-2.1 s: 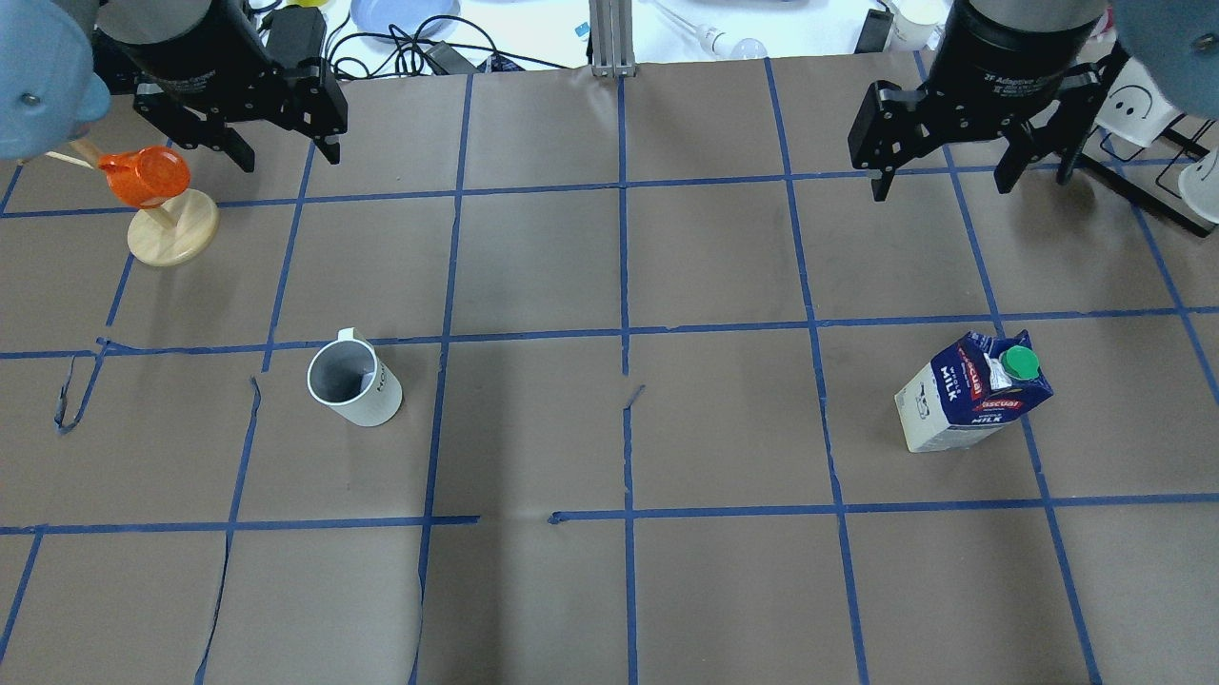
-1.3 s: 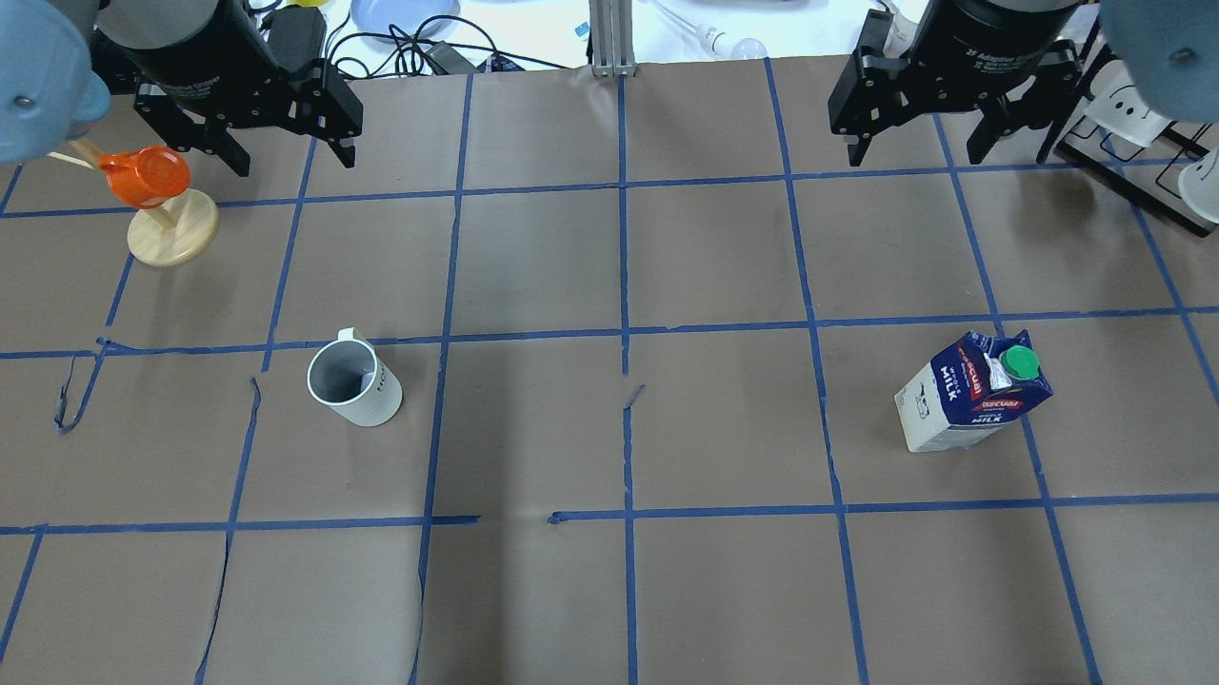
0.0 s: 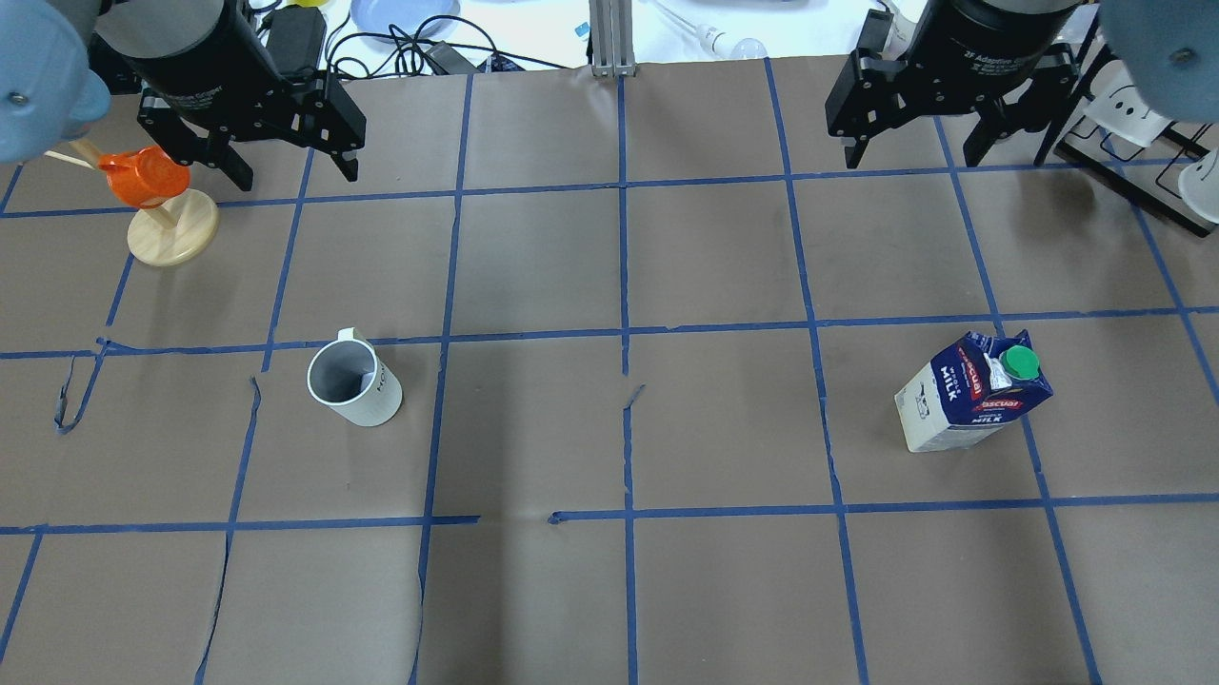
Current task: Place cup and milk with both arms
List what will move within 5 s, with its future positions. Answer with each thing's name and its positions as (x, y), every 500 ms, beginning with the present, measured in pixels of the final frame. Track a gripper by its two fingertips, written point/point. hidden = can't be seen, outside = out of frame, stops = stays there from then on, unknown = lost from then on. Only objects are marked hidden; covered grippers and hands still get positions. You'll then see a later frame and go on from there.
white mug: (354, 381) (354, 381) (354, 381) (354, 381) (354, 381) (354, 381) (354, 381) (400, 321) (445, 262) (497, 207) (581, 198)
robot's left gripper: (254, 183)/(350, 173) (252, 184)/(348, 173) (241, 187)/(337, 179) (185, 287)/(268, 283) (231, 353)/(303, 348) (280, 378)/(345, 369) (306, 379)/(347, 374) (326, 373)/(330, 372) (363, 284)/(366, 283) (463, 217)/(467, 215) (552, 202)/(555, 201)
robot's right gripper: (853, 159)/(962, 159) (853, 161)/(962, 161) (853, 162)/(962, 161) (855, 163)/(965, 162) (857, 166)/(967, 165) (856, 166)/(966, 165) (856, 166)/(967, 164) (857, 165)/(967, 164) (856, 166)/(966, 165) (860, 171)/(969, 170) (888, 191)/(994, 187)

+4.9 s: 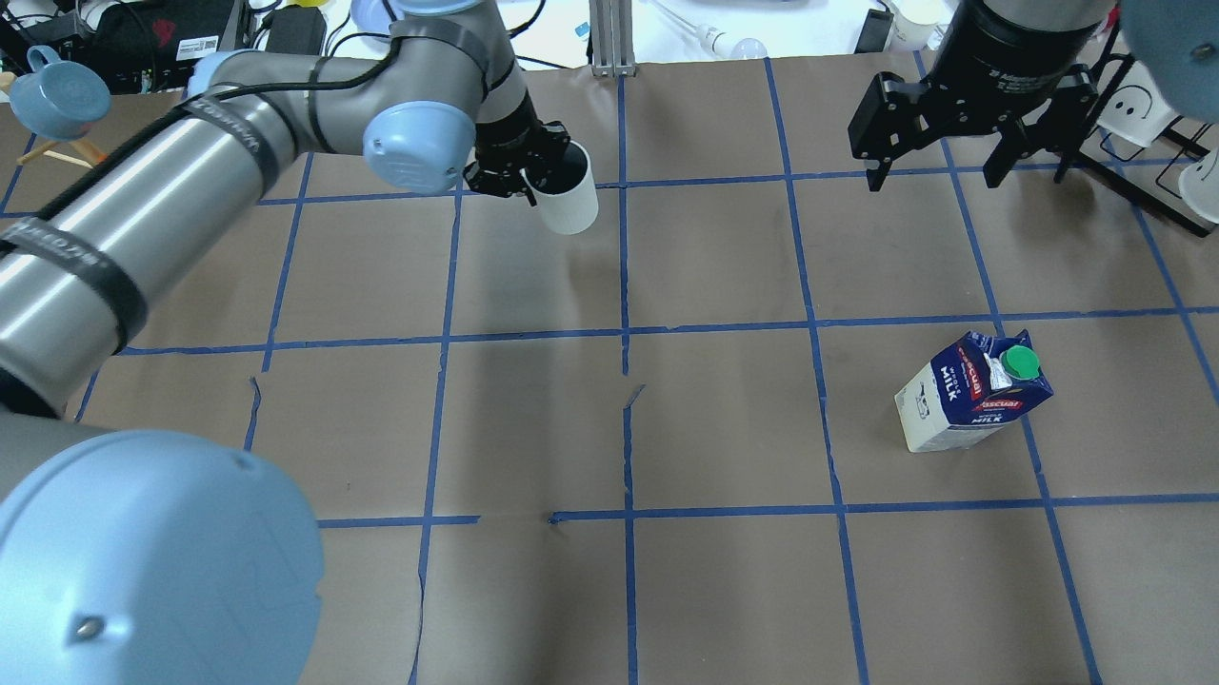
white mug: (564, 186) (614, 226) (604, 264) stops
blue and white milk carton: (971, 394) (971, 394) (971, 394) (971, 394) (971, 394) (970, 395) (968, 391) (927, 332) (870, 252) (811, 212) (748, 226)
robot's left gripper: (531, 199)/(534, 197) (590, 232)/(593, 231) (575, 272)/(579, 271) (572, 270)/(589, 264) (491, 232)/(557, 210) (328, 182)/(407, 174) (254, 169)/(347, 163) (231, 180)/(329, 172) (243, 179)/(340, 169) stops
robot's right gripper: (875, 182)/(983, 180) (938, 229)/(1038, 221) (980, 316)/(1069, 317) (954, 350)/(1038, 349) (949, 371)/(1028, 366) (962, 377)/(1023, 373) (969, 376)/(1019, 372) (971, 321)/(1021, 317) (901, 199)/(949, 193) (776, 180)/(822, 179) (681, 211)/(726, 211)

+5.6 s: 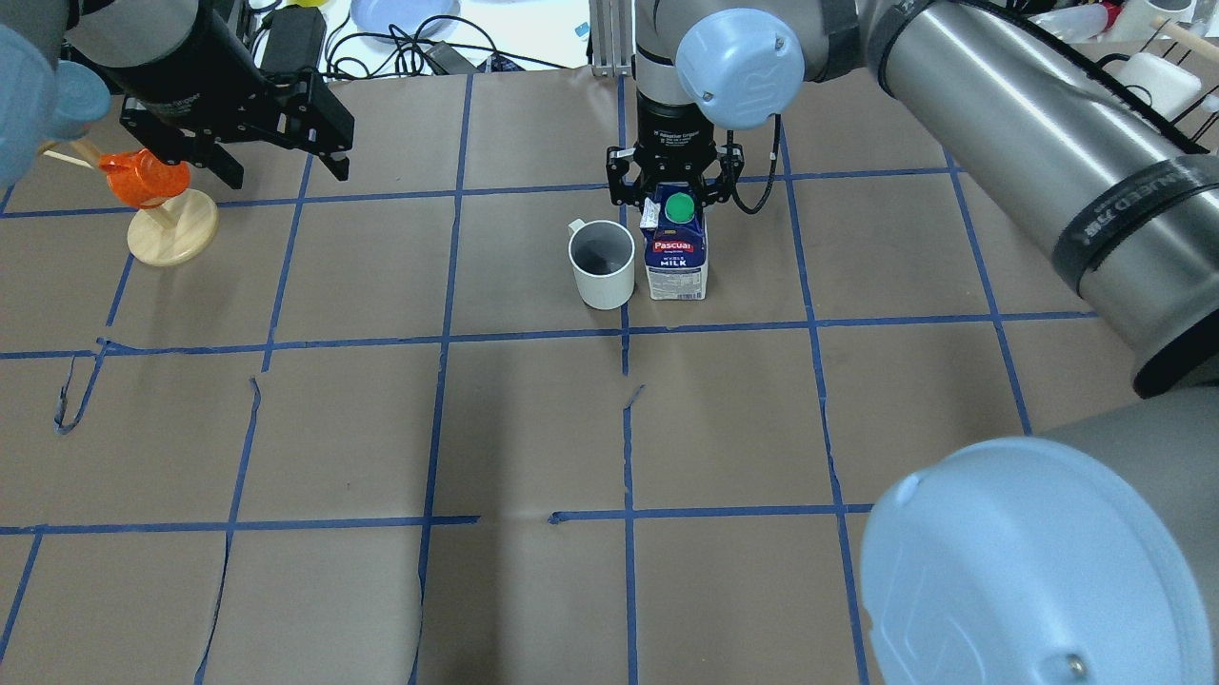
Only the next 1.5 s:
robot's right gripper: (651, 225)/(696, 225) (653, 226)/(701, 225) (664, 194)/(743, 193) (734, 145)/(830, 142)

